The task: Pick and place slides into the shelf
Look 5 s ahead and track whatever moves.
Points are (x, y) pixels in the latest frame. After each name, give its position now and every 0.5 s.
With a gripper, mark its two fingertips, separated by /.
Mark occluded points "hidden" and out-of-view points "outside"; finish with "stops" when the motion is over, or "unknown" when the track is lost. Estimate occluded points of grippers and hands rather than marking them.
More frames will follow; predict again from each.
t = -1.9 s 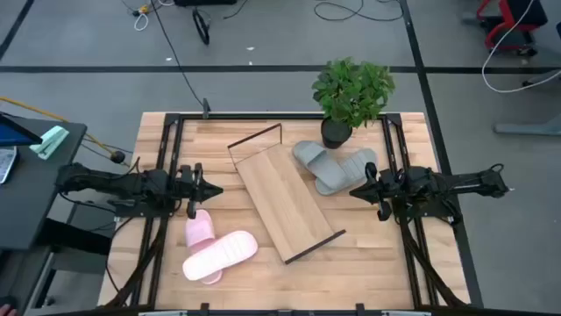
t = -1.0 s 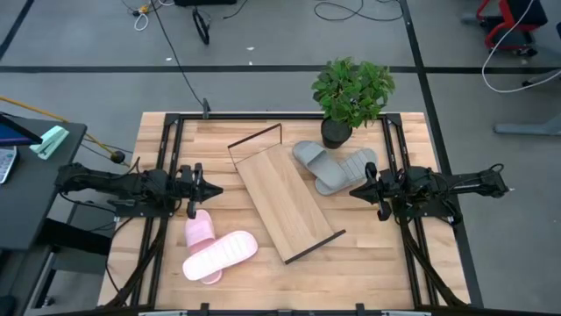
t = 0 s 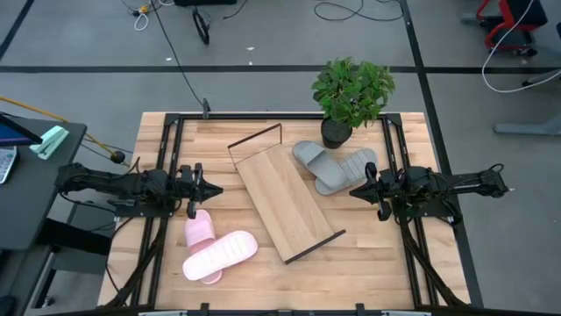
robot's left gripper: (223, 190)/(223, 192) (223, 190)/(223, 191) (223, 190)/(223, 192) (223, 190)/(223, 191) (223, 190)/(223, 191) (223, 190)/(223, 192) (222, 177)/(222, 178) (215, 162)/(215, 162) (213, 159)/(213, 160) (217, 160)/(217, 163) (216, 151)/(217, 158)
robot's right gripper: (350, 194)/(349, 193) (350, 194)/(349, 193) (350, 194)/(349, 193) (350, 194)/(349, 193) (350, 194)/(349, 193) (349, 194)/(349, 193) (349, 187)/(349, 186) (356, 166)/(356, 166) (358, 171)/(358, 170) (363, 174)/(365, 171) (354, 176)/(362, 171)

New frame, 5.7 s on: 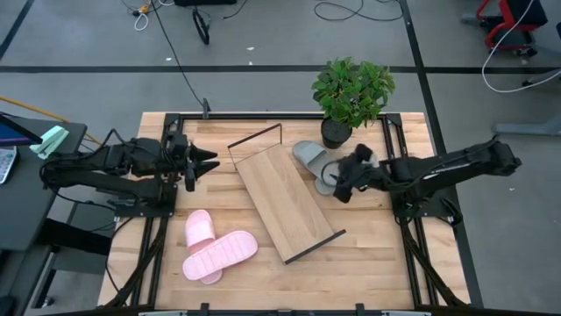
gray slide sandal: (320, 164) (320, 164) (320, 164) (320, 164) (318, 164) (319, 165) (318, 169) (318, 174) (317, 178) stops
robot's left gripper: (218, 155)/(221, 163) (218, 155)/(221, 163) (218, 155)/(221, 163) (218, 155)/(221, 163) (218, 154)/(220, 162) (218, 155)/(220, 162) (218, 155)/(220, 162) (217, 155)/(220, 163) (217, 156)/(220, 163) (219, 156)/(221, 164) (245, 192)/(243, 205)
robot's right gripper: (329, 175)/(335, 162) (325, 170)/(325, 157) (317, 164)/(315, 151) (328, 165)/(333, 153) (320, 167)/(322, 155) (318, 158)/(320, 147) (317, 155)/(317, 148) (316, 155)/(316, 155) (325, 164)/(325, 164) (328, 184)/(328, 184) (322, 175)/(322, 175)

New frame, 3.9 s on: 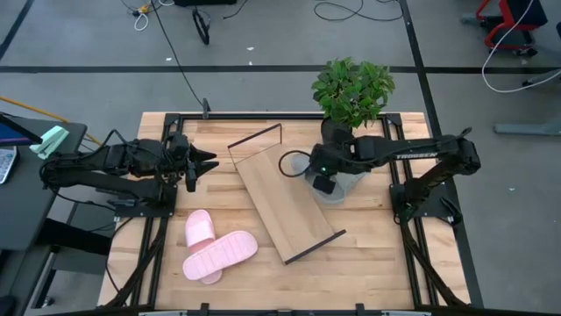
gray slide sandal: (317, 177) (317, 178) (317, 180) (309, 184) (299, 189) (292, 193) (289, 196) (286, 199) (283, 201) (281, 203) (279, 208)
robot's left gripper: (217, 156)/(220, 163) (218, 155)/(220, 163) (237, 184)/(235, 196) (275, 208)/(272, 223) (280, 210)/(272, 222) (288, 207)/(278, 220) (295, 203)/(285, 214) (292, 200)/(284, 212) (287, 204)/(281, 213) (281, 212)/(278, 215) (272, 217)/(270, 220)
robot's right gripper: (322, 161)/(322, 160) (329, 185)/(329, 185) (324, 176)/(325, 176) (318, 176)/(318, 176) (302, 194)/(302, 194) (297, 199)/(297, 199) (296, 199)/(297, 199) (295, 202)/(295, 202) (294, 204)/(295, 204) (293, 203)/(297, 201) (296, 201)/(305, 196)

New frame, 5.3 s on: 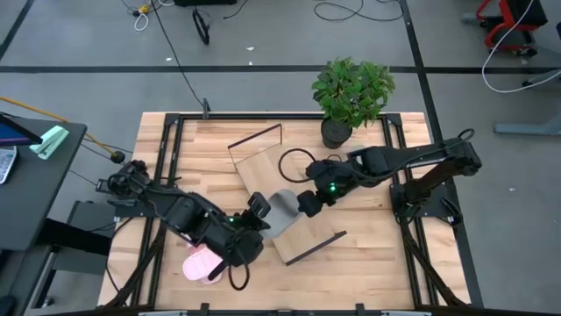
gray slide sandal: (277, 215) (287, 232) (288, 225) (281, 211) (282, 213) (291, 219) (299, 225) (302, 226) stops
robot's left gripper: (268, 228)/(265, 232) (271, 239)/(269, 243) (278, 232)/(275, 235) (257, 212)/(256, 215) (257, 230)/(257, 231) (273, 237)/(272, 239) (279, 238)/(278, 239) (281, 235)/(279, 237) (280, 239)/(279, 241) (282, 236)/(276, 243) (280, 235)/(272, 244)
robot's right gripper: (301, 208)/(311, 202) (318, 200)/(326, 195) (338, 198)/(346, 192) (338, 191)/(348, 185) (338, 182)/(348, 178) stops

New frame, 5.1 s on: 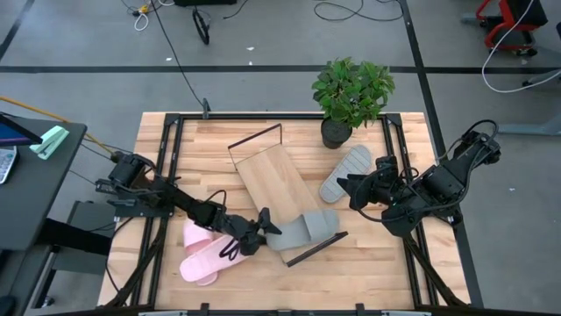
robot's left gripper: (279, 236)/(272, 245) (278, 243)/(270, 253) (271, 242)/(262, 253) (255, 206)/(251, 221) (250, 189)/(246, 201) (247, 171)/(243, 181) (247, 167)/(245, 178) (248, 155)/(247, 165) (248, 150)/(247, 159) stops
robot's right gripper: (338, 179)/(348, 175) (338, 179)/(348, 175) (340, 180)/(350, 176) (359, 179)/(372, 179) (362, 191)/(372, 190) (358, 187)/(366, 184) (362, 176)/(371, 176) (364, 169)/(374, 171) (370, 154)/(380, 155) (363, 146)/(373, 148) (362, 151)/(372, 155)

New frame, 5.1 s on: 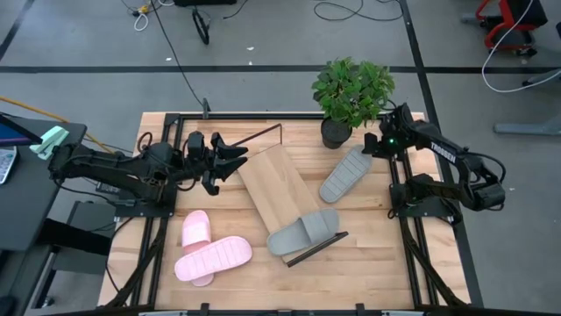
gray slide sandal: (345, 174) (353, 177) (360, 179) (369, 178) (384, 160) (386, 115) (355, 93) (318, 98) (296, 99) (291, 91) (284, 84)
robot's left gripper: (248, 149)/(247, 158) (248, 150)/(247, 158) (249, 151)/(248, 159) (249, 151)/(248, 159) (249, 152)/(248, 159) (240, 146)/(237, 156) (250, 129)/(249, 142) (265, 123)/(266, 139) (264, 120)/(266, 132) (262, 121)/(264, 126) (255, 131)/(257, 136)
robot's right gripper: (361, 152)/(370, 155) (359, 156)/(365, 158) (363, 157)/(364, 158) (386, 157)/(388, 157) (412, 149)/(412, 149) (439, 94)/(438, 92) (400, 67)/(399, 66) (343, 75)/(342, 74) (339, 76)/(338, 74) (347, 84)/(340, 74) (368, 93)/(359, 76)

